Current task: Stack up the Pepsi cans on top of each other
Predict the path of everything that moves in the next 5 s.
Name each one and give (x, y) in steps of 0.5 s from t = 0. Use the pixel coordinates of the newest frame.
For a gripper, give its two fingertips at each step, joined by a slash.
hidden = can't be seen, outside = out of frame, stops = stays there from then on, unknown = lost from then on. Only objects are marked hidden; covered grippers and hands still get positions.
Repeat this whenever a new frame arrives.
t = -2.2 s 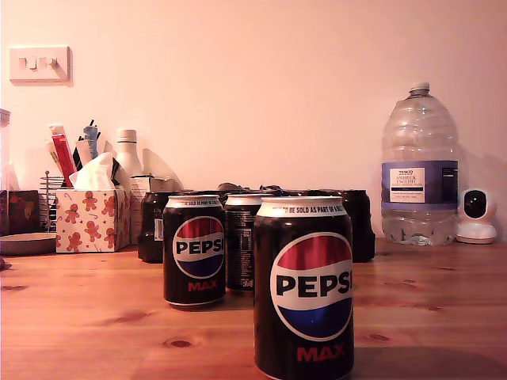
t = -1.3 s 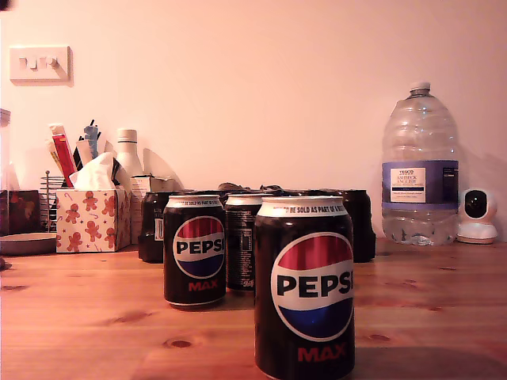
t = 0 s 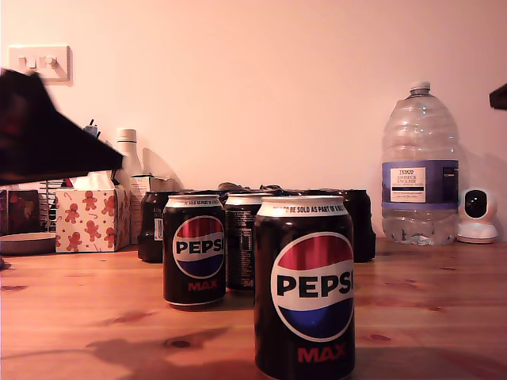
Pepsi Max can: (195, 252) (195, 252) (195, 252) (195, 252) (195, 252) (196, 251) (189, 245) (185, 219) (190, 181) (189, 152) (187, 143)
left gripper: (124, 161)/(89, 170) (156, 204)/(114, 206) (183, 225)/(141, 227) (208, 241)/(166, 241) (224, 256)/(184, 254) (220, 262)/(194, 258) (214, 258)/(188, 254) (212, 234)/(185, 232) (221, 196)/(193, 200) (223, 171)/(194, 181) (223, 165)/(193, 176)
right gripper: (505, 85)/(490, 100) (505, 95)/(484, 109) (505, 97)/(483, 110) (505, 97)/(483, 110) (505, 105)/(482, 117) (491, 147)/(468, 155) (423, 186)/(429, 190) (390, 206)/(404, 203) (352, 223)/(367, 218) (300, 239)/(319, 233) (265, 244)/(287, 238)

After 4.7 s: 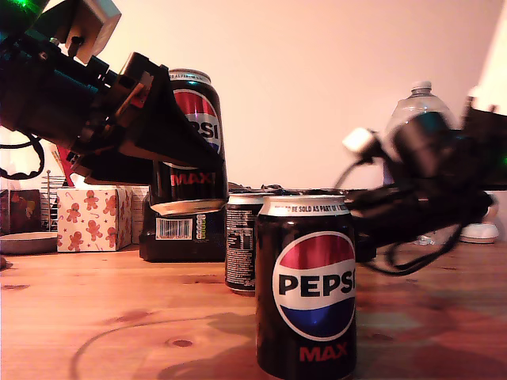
Pepsi Max can: (187, 142) (187, 143) (187, 143) (187, 143) (187, 143) (188, 143) (188, 142) (200, 135) (208, 126) stops
Pepsi Max can: (250, 244) (246, 244) (242, 244) (240, 245) (241, 244) (241, 243) (239, 244) (239, 243) (260, 239) (285, 206) (304, 190)
left gripper: (223, 165)/(193, 176) (223, 165)/(193, 176) (223, 165)/(193, 177) (223, 165)/(193, 177) (223, 165)/(193, 177) (223, 165)/(194, 176) (224, 163)/(195, 175) (236, 152)/(207, 169) (245, 145)/(216, 166) stops
right gripper: (276, 245)/(297, 239) (259, 243)/(281, 238) (245, 247)/(268, 241) (228, 254)/(251, 247) (219, 243)/(242, 238) (215, 244)/(238, 239) (213, 256)/(234, 250) (213, 257)/(234, 252) (233, 253)/(254, 249) (259, 216)/(280, 215) (279, 200)/(300, 201)

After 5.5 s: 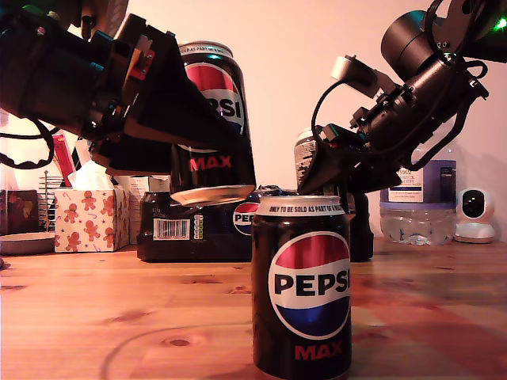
Pepsi Max can: (209, 124) (221, 110) (235, 95) (254, 84) (281, 67) (300, 70) (295, 98) (299, 101) (301, 102) stops
Pepsi Max can: (321, 180) (371, 141) (422, 110) (456, 91) (467, 79) stops
left gripper: (248, 145)/(217, 165) (260, 131)/(228, 154) (275, 116)/(242, 143) (297, 106)/(261, 135) (326, 88)/(286, 118) (344, 97)/(301, 120) (337, 132)/(293, 147) (342, 138)/(298, 151) (344, 140)/(300, 153) stops
right gripper: (298, 190)/(318, 192) (342, 155)/(363, 161) (385, 130)/(406, 139) (414, 116)/(435, 128) (423, 106)/(444, 119) (423, 107)/(444, 120) (423, 107)/(444, 120) (423, 107)/(444, 120) (423, 106)/(444, 119) (422, 103)/(443, 117) (421, 101)/(443, 116)

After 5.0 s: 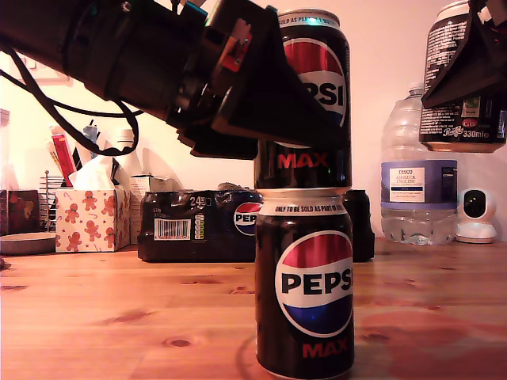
Pepsi Max can: (467, 76) (467, 76) (467, 76) (464, 76) (451, 71) (430, 44) (399, 8) (339, 2) (305, 4) (299, 5) (299, 5)
left gripper: (344, 140)/(300, 155) (351, 107)/(292, 130) (337, 19)/(280, 56) (325, 0)/(265, 0) outside outside outside outside (198, 0)/(160, 8) stops
right gripper: (421, 101)/(443, 116) (421, 101)/(443, 116) (421, 101)/(443, 116) (418, 100)/(440, 115) (405, 92)/(427, 110) (392, 63)/(414, 88) outside outside outside outside outside

